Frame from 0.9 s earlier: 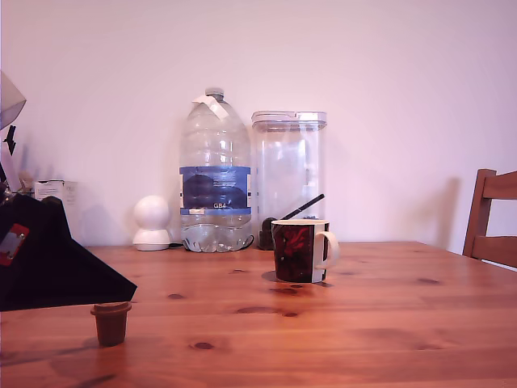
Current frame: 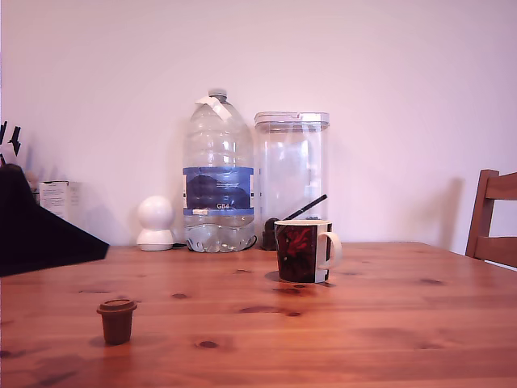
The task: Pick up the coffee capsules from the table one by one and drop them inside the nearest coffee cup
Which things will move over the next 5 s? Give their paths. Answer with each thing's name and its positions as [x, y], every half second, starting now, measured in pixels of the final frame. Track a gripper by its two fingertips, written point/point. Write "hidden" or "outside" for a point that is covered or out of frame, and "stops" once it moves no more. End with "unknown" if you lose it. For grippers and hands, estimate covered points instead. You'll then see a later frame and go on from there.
brown coffee capsule: [113, 323] [113, 323] [113, 323] [113, 323] [113, 323] [117, 312] [128, 285] [138, 257] [165, 209] [207, 164] [243, 156]
black robot gripper: [107, 251]/[103, 251] [110, 279]/[104, 275] [113, 307]/[106, 300] [128, 325]/[115, 310] [141, 331]/[124, 313] [141, 320]/[129, 308] [151, 294]/[140, 283] [160, 267]/[150, 259] [185, 220]/[177, 213] [224, 173]/[216, 169] [257, 164]/[250, 162]

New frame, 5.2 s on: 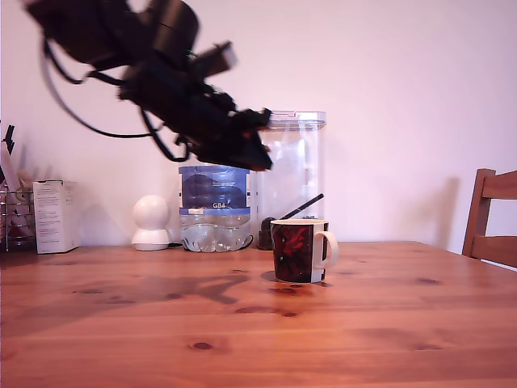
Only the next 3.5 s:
brown coffee capsule: [257, 157] [284, 176] [293, 191] [294, 205] [295, 213] hidden hidden hidden
black robot gripper: [271, 166]/[263, 164] [295, 187]/[288, 184] [303, 201]/[295, 199] [305, 213]/[296, 212] [308, 220]/[292, 218] [310, 209]/[291, 207] [287, 171]/[281, 170] [238, 115]/[233, 115]

